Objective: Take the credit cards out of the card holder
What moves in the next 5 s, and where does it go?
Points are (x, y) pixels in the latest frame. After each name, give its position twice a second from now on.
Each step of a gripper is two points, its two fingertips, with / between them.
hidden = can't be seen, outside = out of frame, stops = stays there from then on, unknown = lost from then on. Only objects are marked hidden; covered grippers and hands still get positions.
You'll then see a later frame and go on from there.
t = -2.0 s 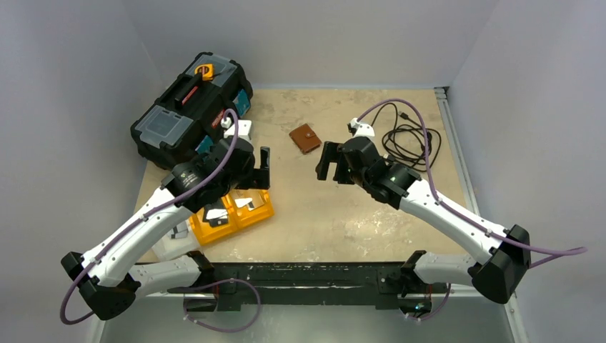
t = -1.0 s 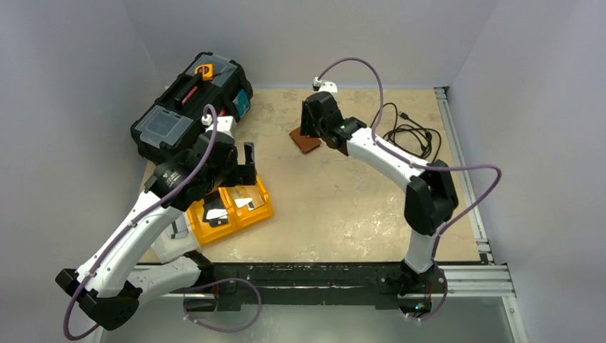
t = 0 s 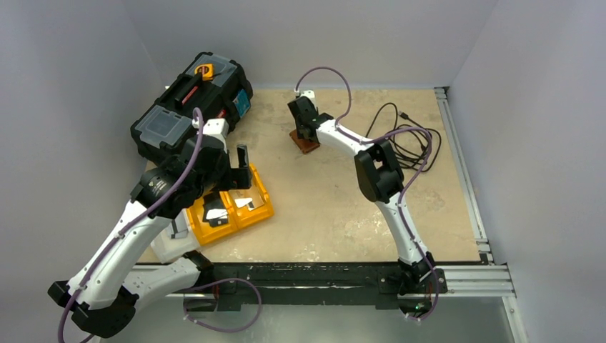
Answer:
brown leather card holder: (305, 138) (307, 143) (312, 155) (313, 157) (313, 157) (313, 157) (313, 156) (309, 192) (309, 201) stops
robot's left gripper: (220, 175)/(252, 174) (222, 176)/(253, 175) (231, 178)/(261, 176) (248, 181)/(276, 177) (248, 181)/(276, 177) (247, 181)/(275, 177) (249, 181)/(276, 176) (275, 179)/(294, 174) (301, 189)/(302, 189) (305, 199)/(305, 199) (305, 199)/(305, 199)
robot's right gripper: (305, 130)/(311, 129) (308, 134)/(312, 134) (312, 147)/(312, 147) (307, 166)/(315, 165) (309, 151)/(316, 151) (313, 152)/(318, 152) (317, 151)/(317, 151) (313, 188)/(313, 188) (312, 197)/(312, 197) (313, 197)/(313, 197) (317, 193)/(317, 193)

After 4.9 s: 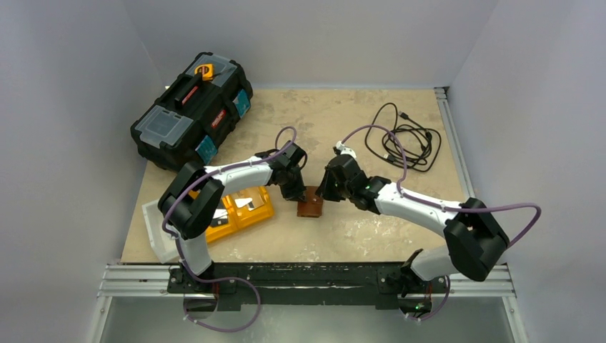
brown leather card holder: (310, 201) (310, 201) (310, 201) (310, 201) (310, 201) (311, 204) (314, 211) (313, 210) (312, 210) stops
robot's left gripper: (305, 199)/(305, 199) (305, 200)/(305, 200) (304, 199)/(304, 199) (304, 199)/(304, 199) (297, 200)/(297, 200) (294, 198)/(295, 198) (286, 188)/(293, 187) (290, 200)/(297, 199) (296, 206)/(301, 206) (306, 205)/(310, 205) (321, 206)/(325, 206)
robot's right gripper: (316, 192)/(316, 192) (313, 196)/(320, 197) (309, 197)/(315, 196) (314, 197)/(314, 197) (315, 196)/(315, 196) (324, 183)/(324, 183) (311, 192)/(311, 192) (340, 205)/(340, 205) (346, 206)/(346, 206) (342, 199)/(342, 199) (345, 199)/(349, 200)

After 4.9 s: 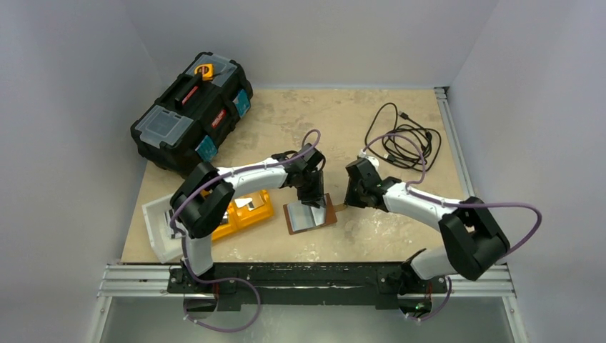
robot's left gripper: (321, 206)/(325, 206) (319, 207)/(328, 206) (315, 207)/(323, 206) (313, 198)/(321, 197) (286, 207)/(289, 207) (287, 210)/(287, 210) (290, 209)/(291, 209) (296, 208)/(297, 208) (295, 208)/(297, 208) (288, 204)/(293, 203) (291, 207)/(296, 207)
robot's right gripper: (345, 200)/(348, 201) (328, 199)/(330, 199) (323, 206)/(323, 206) (322, 214)/(322, 214) (318, 199)/(319, 199) (306, 205)/(306, 205) (306, 205)/(308, 205) (296, 215)/(297, 215) (300, 221)/(301, 221) stops

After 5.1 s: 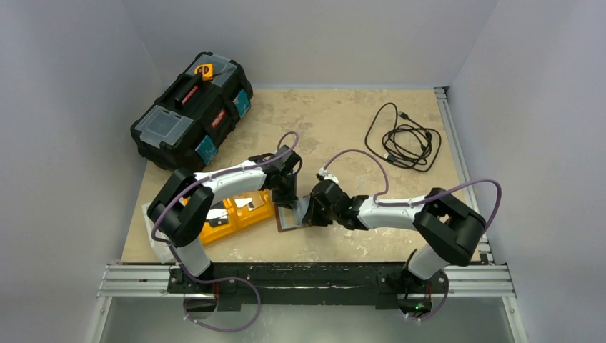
robot's left gripper: (294, 207)/(296, 207) (302, 206)/(302, 206) (318, 207)/(325, 206) (320, 210)/(328, 209) (311, 204)/(322, 203) (291, 208)/(301, 208) (293, 211)/(302, 210) (296, 211)/(304, 210) (300, 211)/(308, 210) (293, 206)/(302, 206) (282, 210)/(292, 210)
robot's right gripper: (303, 220)/(304, 220) (308, 210)/(310, 210) (319, 206)/(321, 206) (316, 215)/(317, 215) (321, 220)/(321, 220) (318, 219)/(319, 219) (316, 218)/(316, 218) (312, 216)/(314, 216) (307, 215)/(311, 216) (305, 214)/(305, 214) (303, 213)/(303, 213)

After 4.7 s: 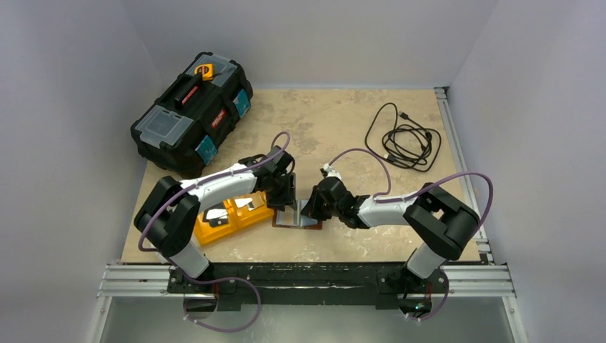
robot's left gripper: (286, 209)/(296, 208) (279, 211)/(289, 210) (274, 211)/(283, 210) (278, 211)/(286, 210) (277, 209)/(285, 208) (275, 208)/(284, 207) (283, 211)/(285, 210) (290, 213)/(296, 213) (303, 210)/(314, 210) (290, 202)/(296, 201) (292, 208)/(296, 207)
robot's right gripper: (303, 213)/(303, 213) (302, 213)/(305, 214) (300, 213)/(304, 214) (296, 212)/(299, 212) (295, 212)/(295, 212) (293, 212)/(293, 212) (293, 211)/(294, 211) (303, 215)/(309, 215) (317, 216)/(322, 216) (306, 211)/(308, 211) (307, 214)/(307, 214)

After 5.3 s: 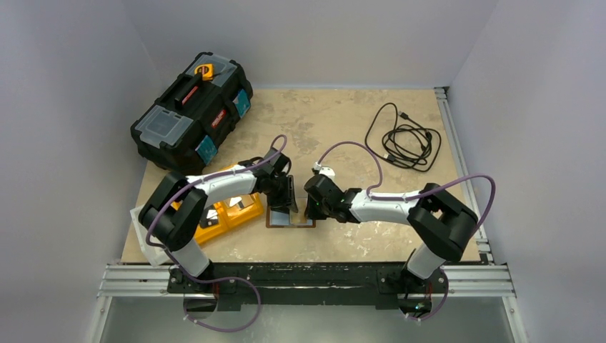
gold credit card: (299, 212) (297, 212) (295, 211) (294, 211) (293, 210) (293, 210) (294, 210) (292, 211) (288, 212) stops
robot's left gripper: (291, 211)/(297, 210) (291, 211)/(297, 210) (290, 212)/(294, 211) (287, 212)/(292, 210) (285, 211)/(291, 209) (287, 211)/(290, 210) (288, 211)/(288, 211) (287, 212)/(287, 212) (280, 213)/(280, 213) (277, 214)/(280, 213) (279, 214)/(285, 213)

